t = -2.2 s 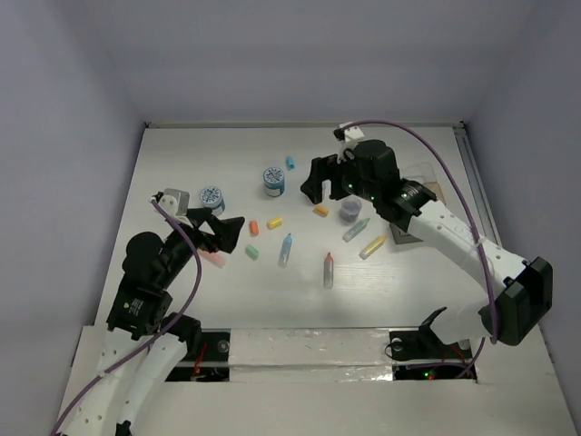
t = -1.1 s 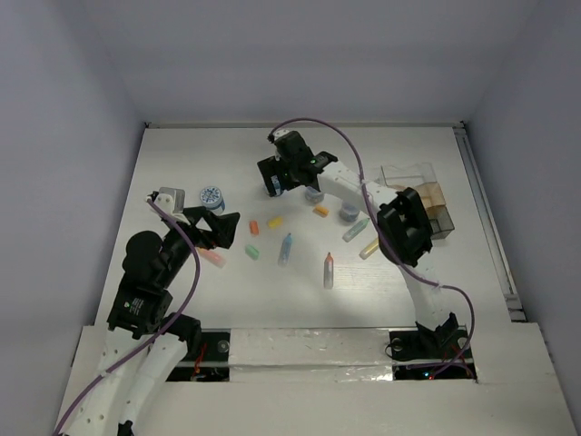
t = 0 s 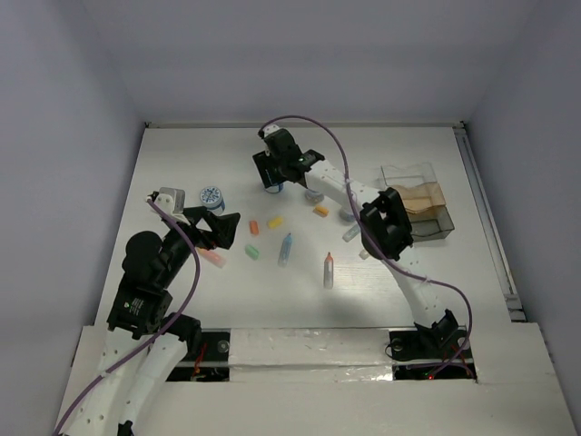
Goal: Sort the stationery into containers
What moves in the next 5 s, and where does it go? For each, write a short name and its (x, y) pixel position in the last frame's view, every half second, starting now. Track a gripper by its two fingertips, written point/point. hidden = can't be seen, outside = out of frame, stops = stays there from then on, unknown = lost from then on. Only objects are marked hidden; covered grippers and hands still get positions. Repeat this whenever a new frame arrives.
blue jar with patterned lid: (273, 179) (340, 177) (434, 217) (434, 217) (435, 219) (435, 221) hidden (435, 221) stops
robot's left gripper: (206, 206)/(238, 213) (209, 209)/(240, 219) (216, 215)/(246, 229) (215, 216)/(246, 229) (217, 215)/(248, 228) (218, 215)/(248, 228) (205, 215)/(237, 219) (156, 210)/(190, 199) (166, 213)/(200, 204) (177, 212)/(211, 206) (179, 210)/(214, 205)
robot's right gripper: (266, 179)/(283, 171) (383, 141)/(408, 144) (429, 206)/(452, 215) (431, 205)/(453, 214) (431, 205)/(452, 215) (429, 202)/(457, 216) (339, 176)/(368, 175) (211, 205)/(233, 187) (210, 213)/(230, 196) (201, 207)/(222, 191) (200, 199)/(216, 187)

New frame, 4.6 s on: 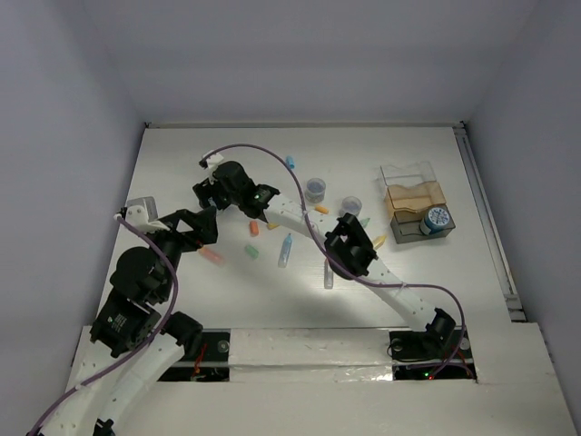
blue jar with patterned lid: (212, 200) (212, 200) (287, 204) (361, 209) (392, 212) (407, 216) (409, 217) (409, 220) stops
robot's left gripper: (178, 211)/(213, 206) (179, 210)/(214, 205) (163, 184)/(197, 177) (129, 159)/(154, 153) (134, 149)/(157, 144) (133, 149)/(157, 144) (133, 149)/(159, 143) (151, 155)/(180, 147) (183, 181)/(215, 174) (202, 211)/(235, 206) (203, 209)/(236, 205)
robot's right gripper: (200, 204)/(219, 189) (201, 200)/(217, 188) (222, 175)/(241, 165) (354, 188)/(377, 188) (405, 201)/(429, 208) (411, 200)/(434, 209) (405, 198)/(426, 206) (407, 203)/(428, 211) (402, 201)/(431, 213) (349, 189)/(378, 189) (339, 212)/(367, 210)

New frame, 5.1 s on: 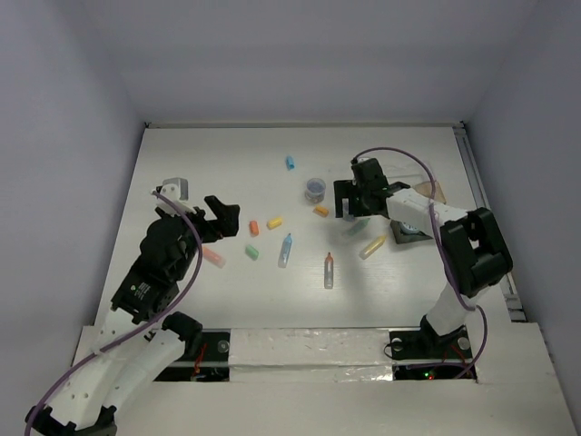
small clear jar of clips: (350, 209) (350, 209) (386, 179) (411, 164) (414, 168) (417, 173) hidden (415, 175) stops
small clear jar of clips: (315, 190) (315, 190) (315, 190) (315, 190) (315, 190) (315, 190) (315, 190) (315, 190) (315, 190) (314, 187) (375, 164)
robot's right gripper: (338, 212)/(366, 210) (342, 205)/(361, 203) (352, 175)/(372, 175) (408, 152)/(427, 157) (415, 159)/(434, 165) (412, 165)/(434, 172) (384, 155)/(412, 160) (303, 186)/(330, 180) (305, 188)/(331, 182) (306, 184)/(324, 181) (357, 154)/(376, 155)

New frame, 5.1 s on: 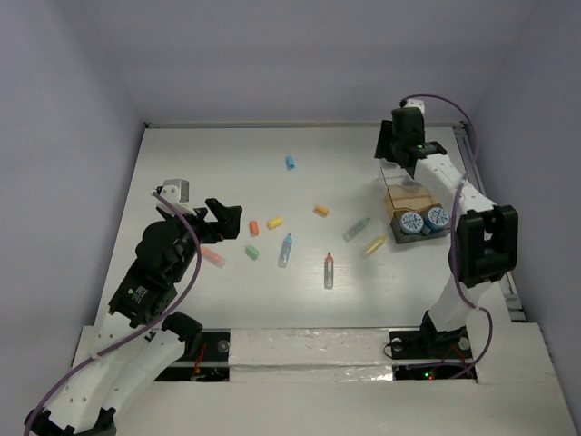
small clear jar of clips: (389, 158) (397, 170) (392, 175) stops
blue highlighter body: (285, 251) (285, 251) (285, 251) (285, 251) (285, 251) (285, 251) (286, 249) (289, 239) (290, 227) (279, 212) (274, 211)
robot's left gripper: (207, 207)/(240, 206) (207, 208)/(241, 207) (208, 208)/(241, 207) (209, 208)/(242, 207) (209, 207)/(242, 206) (215, 207)/(247, 210) (215, 207)/(247, 210) (219, 208)/(246, 211) (233, 212)/(257, 216) (260, 223)/(276, 224) (270, 217)/(278, 216)
robot's right gripper: (378, 151)/(398, 154) (391, 163)/(410, 166) (385, 167)/(411, 172) (367, 162)/(397, 165) (282, 246)/(302, 238) (275, 253)/(297, 246) (279, 245)/(295, 241) (288, 239)/(295, 237) (287, 221)/(293, 219) (272, 201)/(279, 200) (267, 202)/(273, 201)

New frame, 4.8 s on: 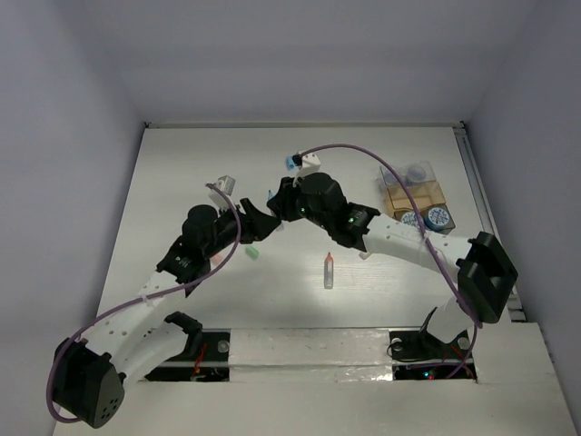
blue highlighter body: (275, 211) (273, 212) (271, 213) (266, 209) (258, 200) (254, 198) (253, 196) (253, 196) (258, 200) (270, 204) (275, 201)
blue highlighter cap: (290, 163) (290, 163) (290, 163) (290, 163) (290, 163) (290, 163) hidden hidden hidden (289, 164) (283, 173)
robot's left gripper: (268, 219)/(278, 219) (273, 215)/(277, 215) (278, 219)/(281, 219) (271, 223)/(274, 223) (263, 214)/(266, 215) (256, 209)/(259, 210) (256, 208)/(259, 209) (256, 208)/(259, 209) (258, 210)/(261, 211) (279, 220)/(280, 221) (283, 214)/(283, 215)
robot's right gripper: (269, 201)/(275, 199) (265, 204)/(271, 202) (264, 202)/(270, 201) (263, 206)/(280, 201) (294, 172)/(304, 170) (284, 161)/(300, 154) (287, 165)/(298, 159) (291, 162)/(297, 159) (294, 168)/(298, 167) (290, 167)/(291, 167) (283, 169)/(283, 169)

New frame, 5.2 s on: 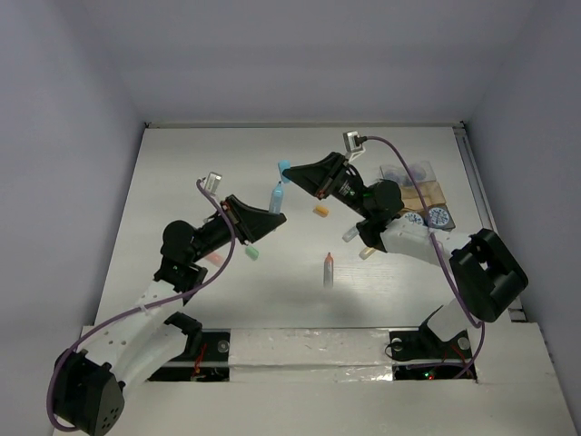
blue highlighter body: (276, 201) (278, 203) (280, 205) (280, 204) (279, 199) (279, 198) (283, 199) (287, 201) (289, 207) (286, 214) (287, 229)
blue highlighter cap: (285, 172) (283, 173) (282, 172) (280, 174) (279, 176) (279, 176) (284, 177) (290, 181) (279, 184) (275, 192) (283, 205)
robot's left gripper: (284, 214)/(285, 215) (286, 216)/(286, 217) (288, 220)/(288, 221) (288, 217)/(289, 218) (286, 213)/(287, 214) (287, 208)/(288, 209) (291, 207)/(292, 209) (293, 210)/(293, 212) (301, 210)/(302, 211) (297, 215)/(298, 217) (296, 233)/(297, 234)
robot's right gripper: (283, 169)/(283, 168) (282, 170)/(281, 169) (281, 170)/(280, 169) (279, 171)/(278, 170) (279, 175)/(278, 174) (278, 178)/(277, 177) (281, 178)/(280, 178) (288, 183)/(287, 182) (274, 187)/(273, 185) (272, 195)/(271, 193) (281, 211)/(280, 210)

